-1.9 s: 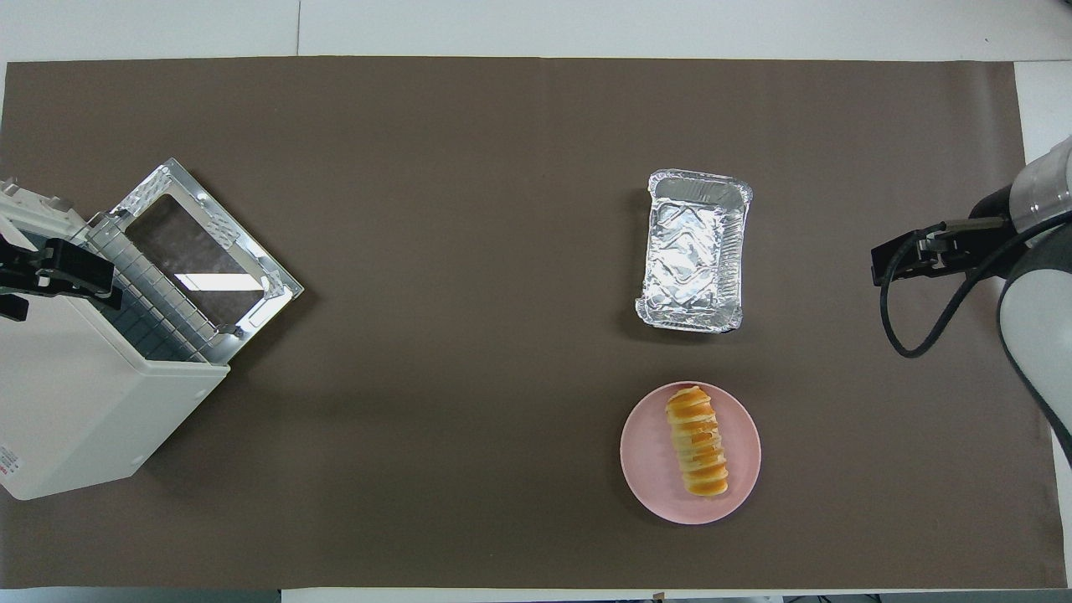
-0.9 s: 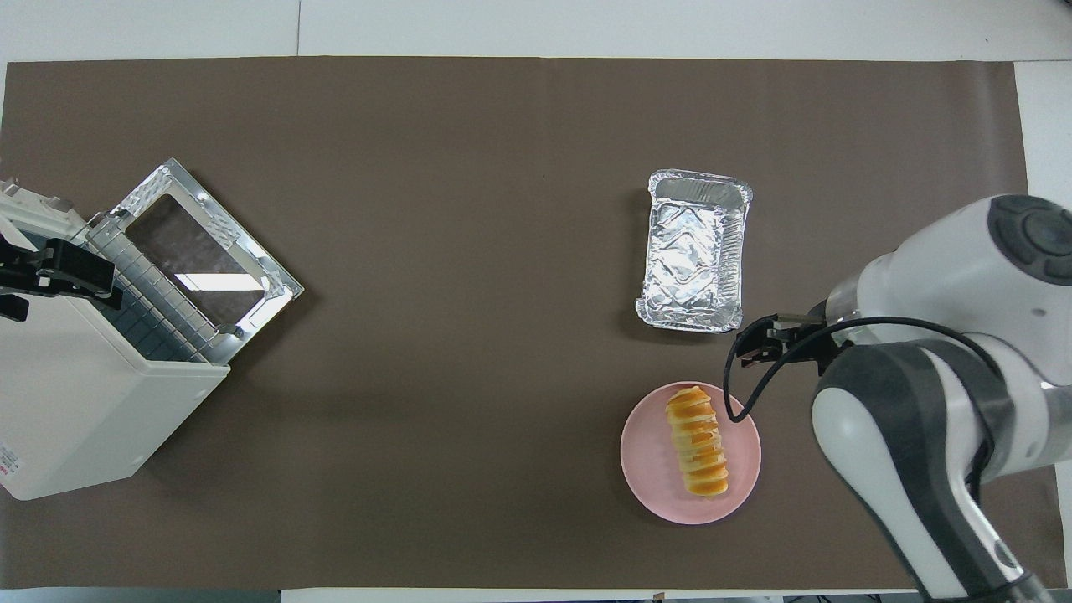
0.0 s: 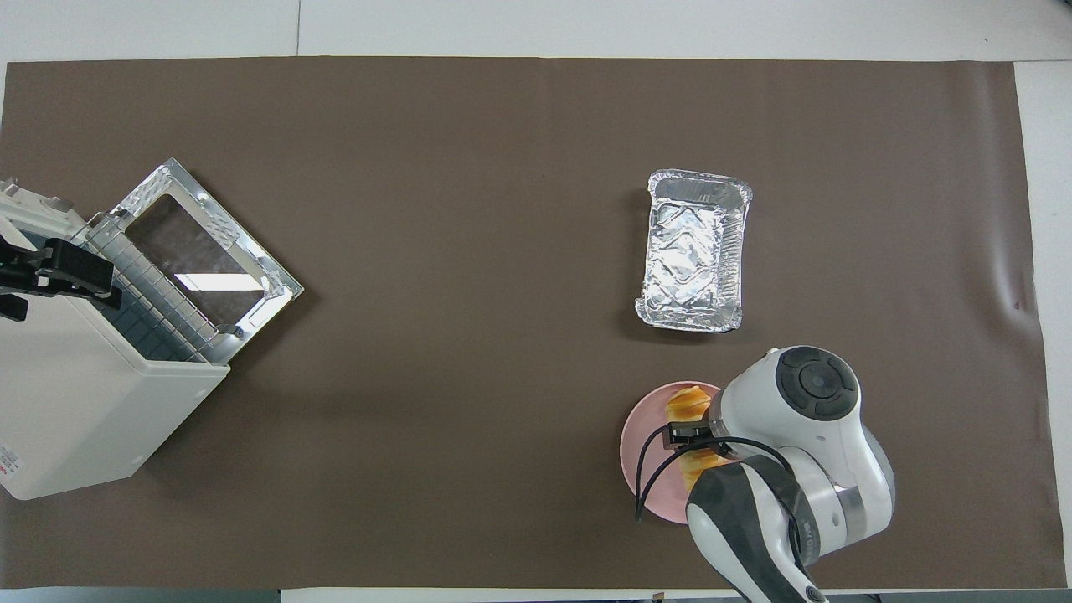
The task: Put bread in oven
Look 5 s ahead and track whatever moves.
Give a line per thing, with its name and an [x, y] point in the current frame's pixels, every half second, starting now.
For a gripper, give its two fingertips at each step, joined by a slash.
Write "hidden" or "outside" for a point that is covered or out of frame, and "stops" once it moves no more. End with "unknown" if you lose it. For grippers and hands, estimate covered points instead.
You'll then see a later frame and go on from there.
golden bread roll: [697, 441] [705, 436] [740, 330] [697, 253] [679, 233] [675, 236] [675, 236] [677, 237] [667, 224] [588, 197] [462, 221]
aluminium foil tray: [693, 251] [693, 251] [693, 251] [693, 251] [693, 251] [690, 248] [690, 248] [694, 249] [687, 236] [601, 209] [469, 234]
robot's right gripper: [729, 444]/[677, 444] [709, 440]/[697, 440] [744, 335]/[736, 334] [694, 228]/[687, 228] [681, 241]/[675, 240] [711, 232]/[677, 230] [776, 241]/[717, 235] [758, 275]/[727, 269] [741, 271]/[740, 271] [649, 221]/[648, 221] [498, 258]/[497, 258]

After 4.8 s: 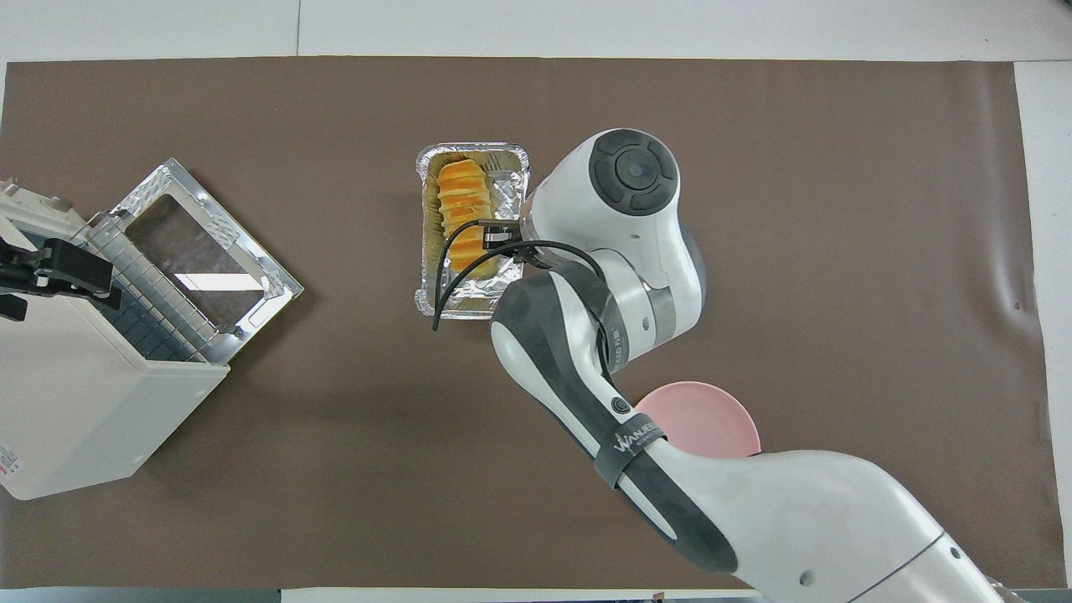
golden bread roll: [466, 218] [456, 227] [452, 230] [452, 230] [452, 230] [452, 230] [452, 230] [452, 230] [452, 230] [449, 230] [363, 225]
aluminium foil tray: [472, 231] [462, 239] [459, 241] [459, 241] [459, 241] [459, 241] [459, 241] [459, 241] [459, 241] [463, 242] [373, 234]
robot's left gripper: [109, 299]/[19, 310] [109, 299]/[19, 310] [109, 299]/[19, 310] [112, 297]/[22, 307] [259, 241]/[176, 250] [433, 212]/[362, 217] [522, 261]/[459, 262] [528, 260]/[469, 263] [531, 263]/[480, 268] [510, 270]/[498, 271] [471, 258]/[470, 259]
robot's right gripper: [519, 256]/[518, 256] [494, 264]/[493, 263] [550, 250]/[510, 248] [701, 217]/[630, 222] [849, 264]/[766, 270] [938, 279]/[855, 285] [947, 280]/[864, 284] [954, 280]/[871, 284] [964, 269]/[879, 272] [977, 266]/[890, 270] [1018, 260]/[923, 263]

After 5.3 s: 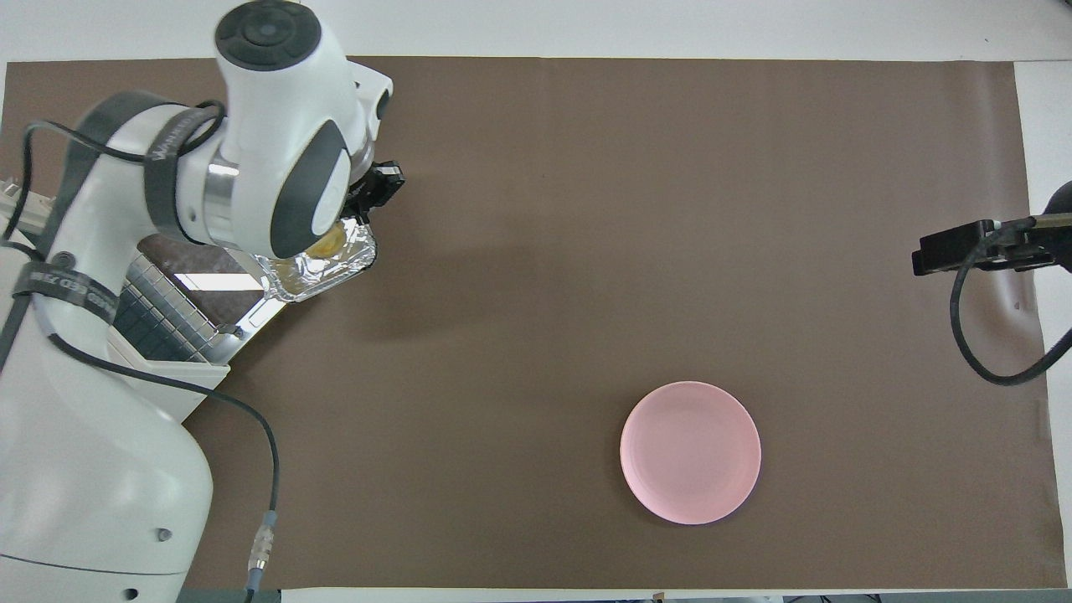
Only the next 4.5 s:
golden bread roll: [291, 221] [148, 238] [124, 271] [116, 280] [109, 289] stops
aluminium foil tray: [297, 226] [153, 245] [129, 273] [119, 277] [108, 281] stops
robot's left gripper: [365, 215]/[364, 216] [208, 213]/[207, 213] [189, 246]/[188, 246] [171, 266]/[170, 267] [162, 282]/[161, 283] [168, 276]/[147, 288] [180, 233]/[109, 263] [134, 226]/[47, 243] [86, 284]/outside [107, 298]/[14, 301]
robot's right gripper: [1016, 260]/[921, 264] [1024, 260]/[928, 264] [1029, 274]/[932, 278] [1028, 286]/[931, 291] stops

